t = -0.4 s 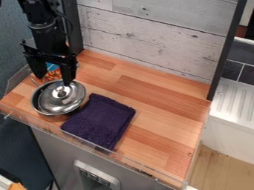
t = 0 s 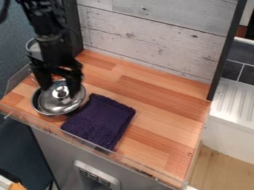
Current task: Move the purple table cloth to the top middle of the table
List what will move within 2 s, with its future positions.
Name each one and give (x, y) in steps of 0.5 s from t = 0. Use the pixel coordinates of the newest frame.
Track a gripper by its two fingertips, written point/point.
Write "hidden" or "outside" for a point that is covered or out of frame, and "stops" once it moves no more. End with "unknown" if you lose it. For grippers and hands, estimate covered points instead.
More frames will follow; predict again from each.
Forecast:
purple cloth: (100, 121) (100, 121) (100, 121) (112, 107) (126, 88)
black robot gripper: (46, 89)/(73, 98) (76, 113)/(102, 127) (83, 127)/(109, 143) (99, 113)/(125, 125) (115, 93)/(140, 103)

